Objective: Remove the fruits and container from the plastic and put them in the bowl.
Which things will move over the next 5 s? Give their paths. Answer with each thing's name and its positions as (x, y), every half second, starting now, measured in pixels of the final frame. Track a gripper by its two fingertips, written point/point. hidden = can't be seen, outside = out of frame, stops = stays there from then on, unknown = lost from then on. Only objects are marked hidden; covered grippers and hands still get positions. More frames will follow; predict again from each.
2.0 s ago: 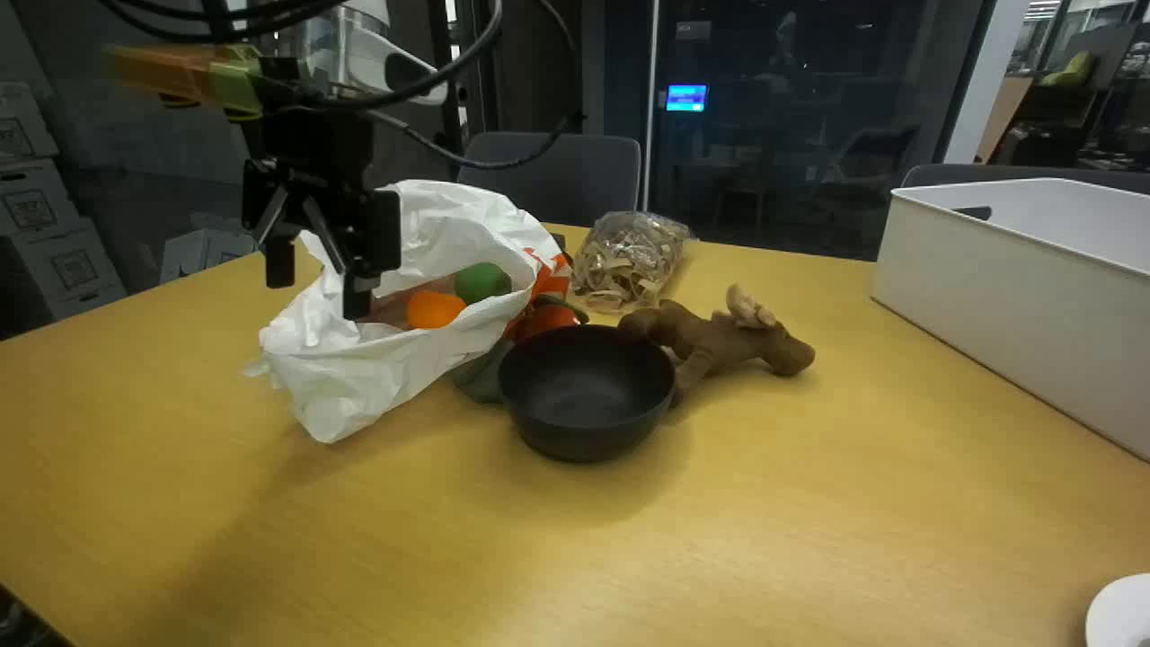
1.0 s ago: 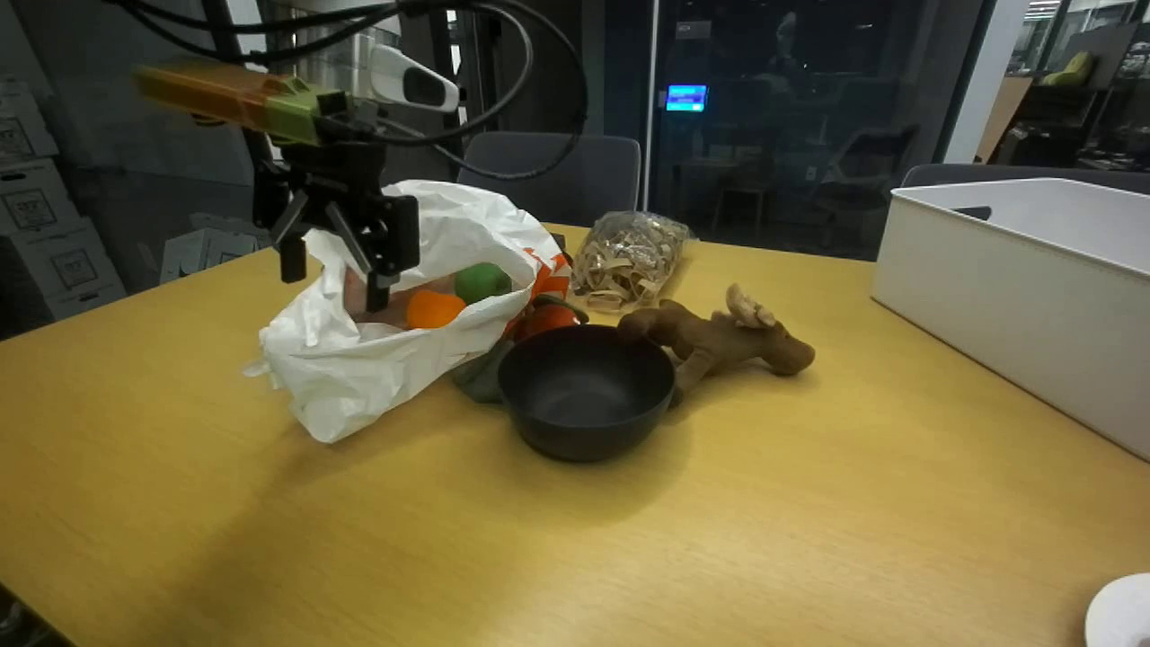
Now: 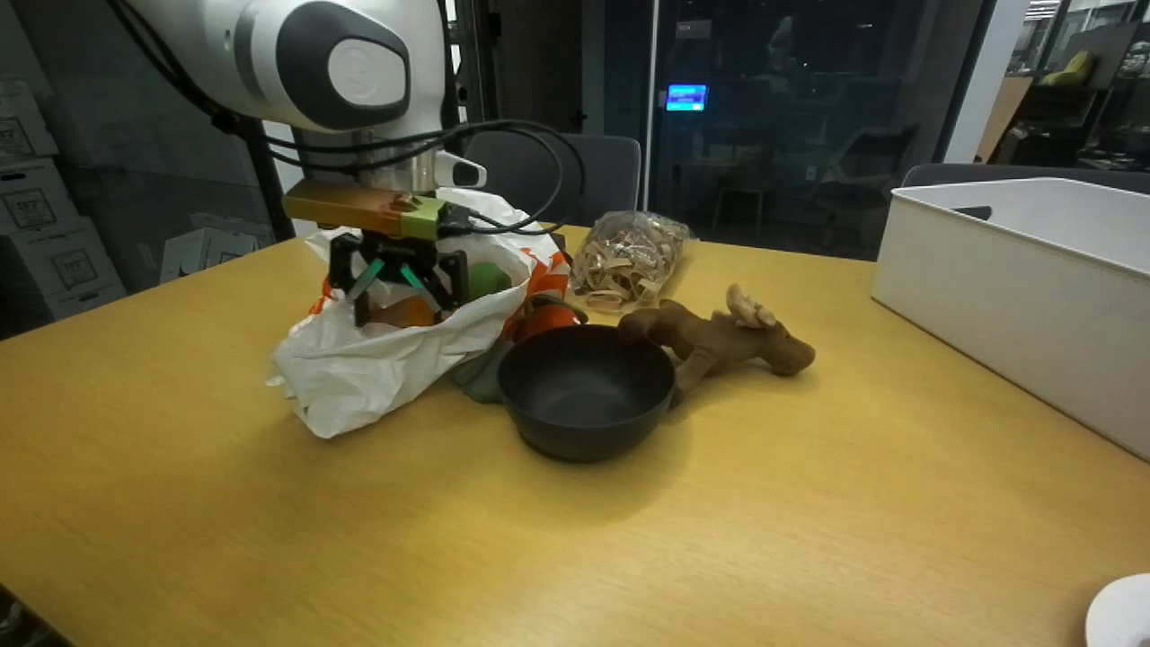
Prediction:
orange fruit: (419, 318) (429, 310) (438, 302) (437, 309) (446, 304) (408, 293) (401, 249) (479, 263) (518, 323) (559, 377) (565, 394)
gripper: (437, 337)/(366, 326) (463, 316)/(402, 310) (475, 300)/(417, 295) (474, 305)/(425, 304) (482, 300)/(438, 300) (446, 295)/(395, 291) (441, 251)/(380, 247) (542, 277)/(478, 270) (578, 346)/(530, 329) (584, 384)/(545, 359) (582, 351)/(539, 322)

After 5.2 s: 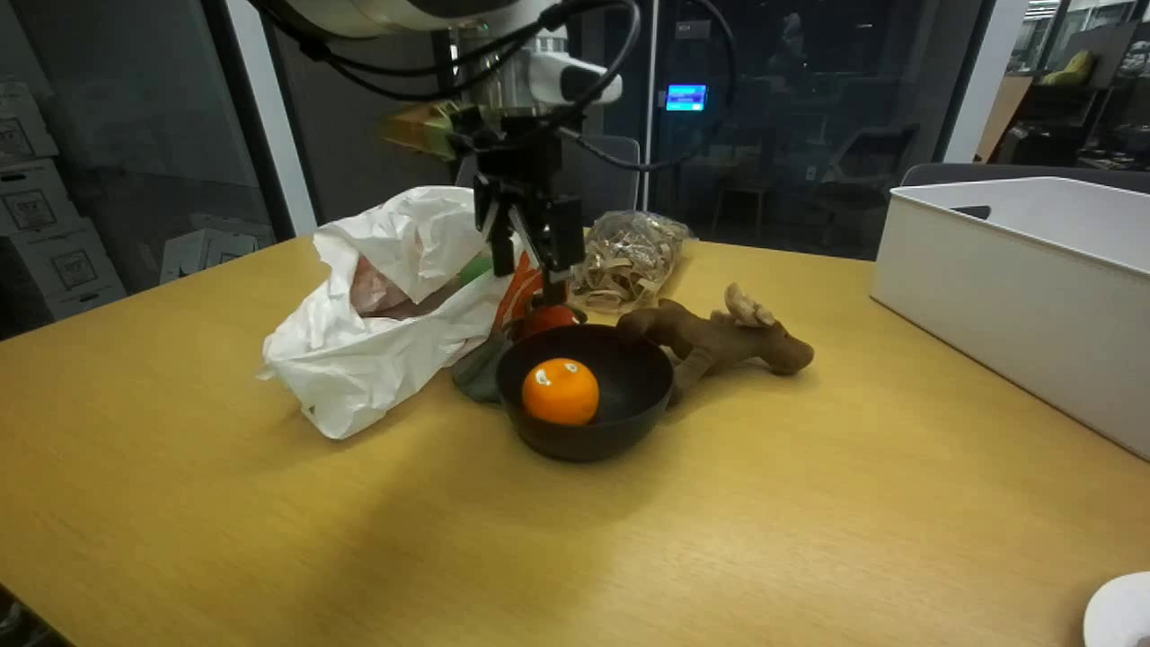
gripper: (555, 305)/(507, 280) (444, 248)/(389, 227) (413, 301)/(352, 278) (444, 328)/(385, 310) (477, 324)/(424, 314) (500, 317)/(451, 310) (515, 319)/(470, 313) (519, 331)/(480, 325) (512, 326)/(492, 323) (500, 309)/(478, 306) (445, 287)/(412, 280)

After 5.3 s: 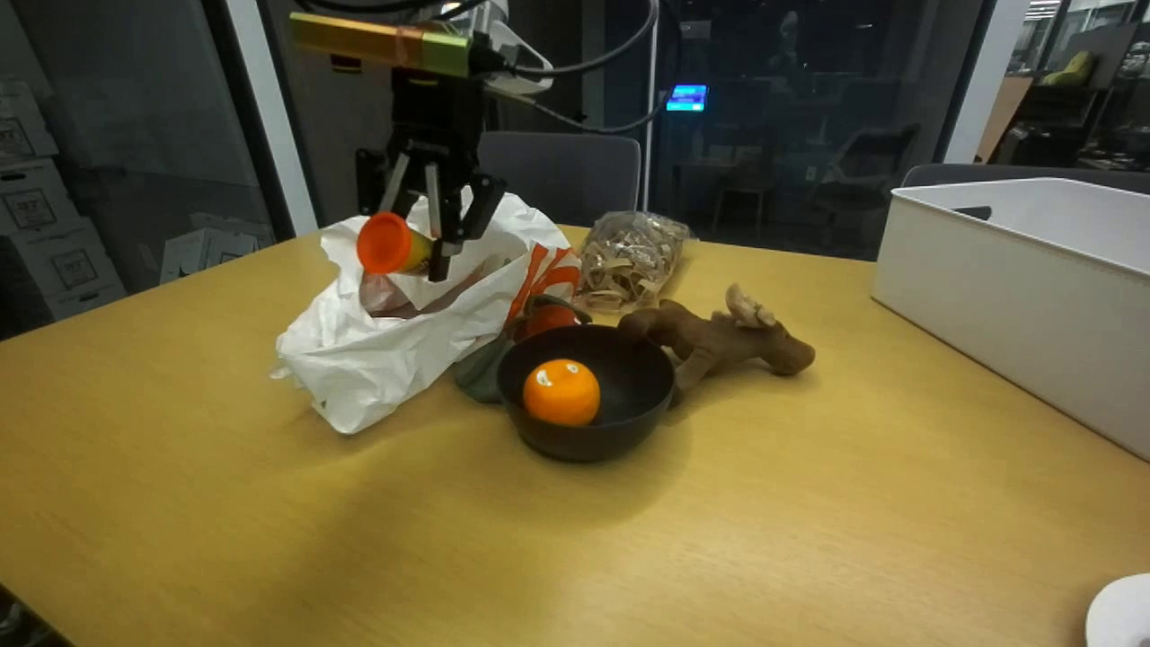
yellow tub with orange lid: (397, 246) (485, 297) (561, 349) stops
gripper: (437, 282)/(400, 272) (528, 337)/(496, 324) (597, 382)/(576, 368) (606, 352)/(572, 320) (517, 293)/(476, 260) (465, 267)/(416, 236) (464, 236)/(405, 210) (395, 213)/(320, 190) (371, 297)/(299, 269) (423, 312)/(361, 296) (468, 300)/(417, 290)

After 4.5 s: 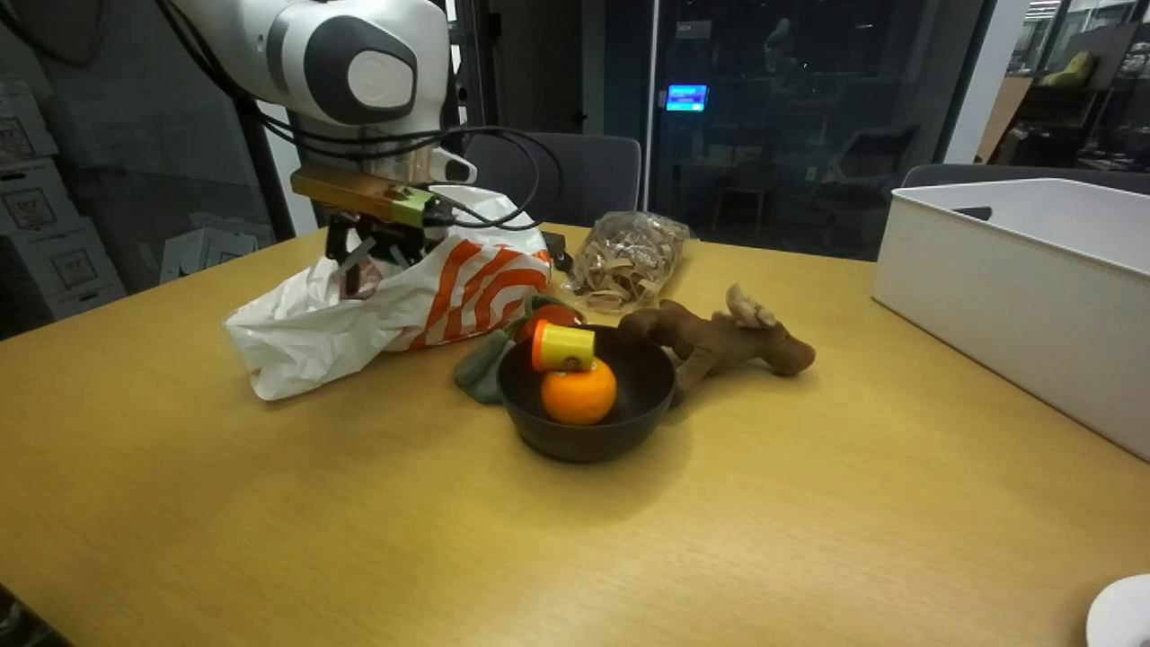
red strawberry: hidden hidden hidden hidden hidden hidden hidden hidden hidden (376, 237) (334, 200)
white and red plastic bag: (402, 293) (402, 290) (409, 285) (419, 284) (428, 282) (434, 279) (432, 272) (424, 257) (418, 261) (414, 274) (407, 271)
gripper: (418, 313)/(355, 296) (466, 300)/(415, 290) (496, 296)/(452, 290) (513, 293)/(474, 289) (532, 291)/(499, 286) (534, 298)/(513, 293) (537, 289)/(521, 286) (492, 261)/(469, 257) (434, 246)/(401, 237) (409, 259)/(371, 245) (348, 241)/(301, 221)

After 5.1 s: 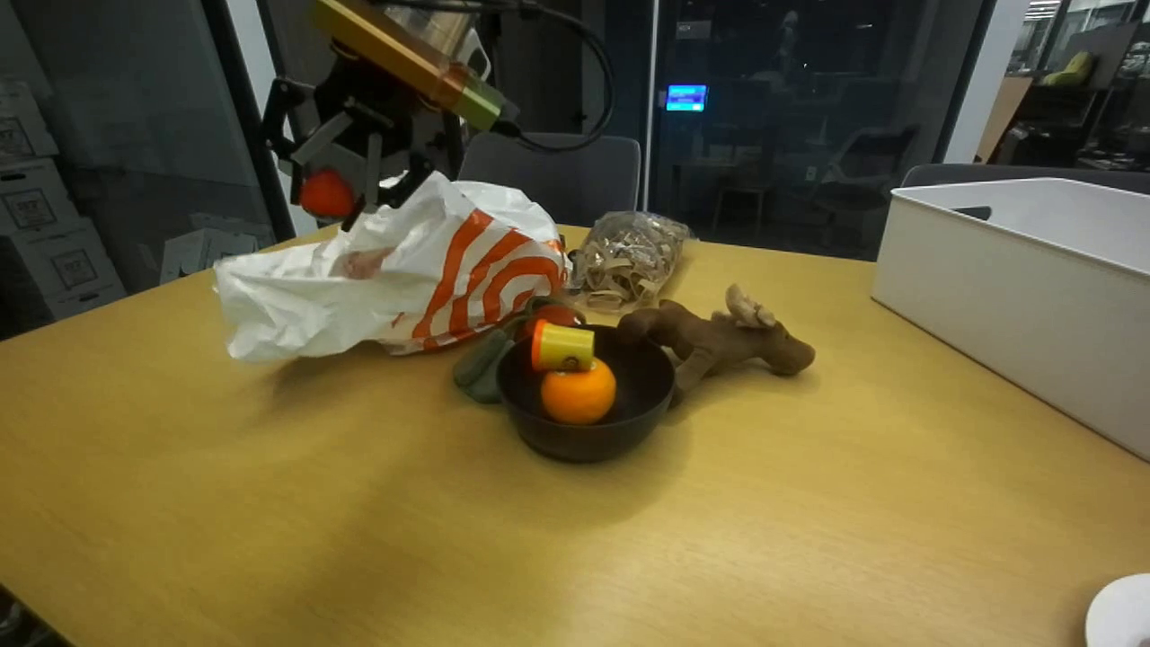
orange fruit: (577, 390) (577, 390) (594, 386) (612, 381) stops
yellow tub with orange lid: (562, 347) (562, 347) (565, 356) (567, 366) (563, 383) (559, 392) stops
red strawberry: (327, 194) (376, 172) (457, 269) (541, 374) (583, 422) stops
white and red plastic bag: (406, 270) (413, 290) stops
gripper: (344, 232)/(295, 211) (398, 212)/(344, 190) (501, 311)/(457, 296) (567, 375)/(519, 350) (528, 297)/(471, 258) (418, 220)/(353, 183) (353, 279)/(285, 238) (386, 328)/(321, 299) (456, 319)/(399, 311) (510, 299)/(462, 306) (514, 286)/(474, 285)

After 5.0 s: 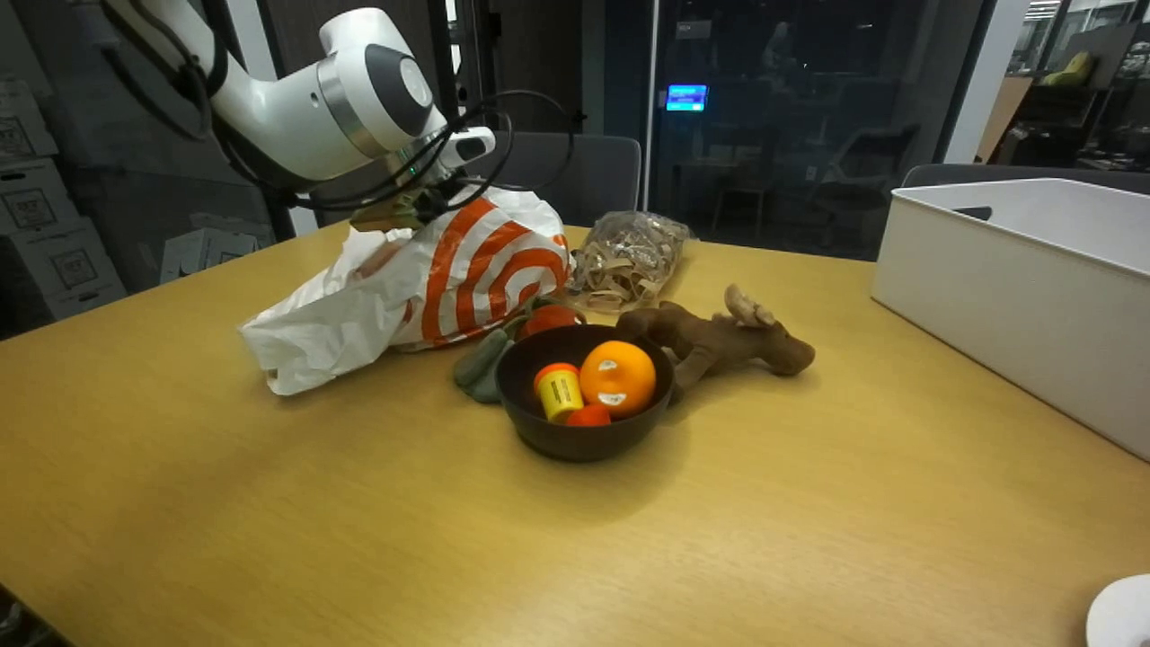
green apple: hidden hidden hidden hidden hidden (411, 189) (368, 187) (310, 179) (343, 155) (380, 138) (470, 220)
white and red plastic bag: (417, 288) (426, 277) (433, 272) (434, 265) (429, 256) (425, 247) (426, 252) (432, 268) (433, 279) (435, 289) (435, 290)
gripper: (514, 286)/(474, 285) (530, 279)/(494, 270) (534, 283)/(504, 272) (522, 283)/(489, 269) (480, 262)/(437, 242) (450, 233)/(386, 209) (422, 224)/(352, 193) (316, 203)/(233, 155) (300, 135)/(192, 60) (421, 188)/(329, 127) (526, 278)/(453, 233)

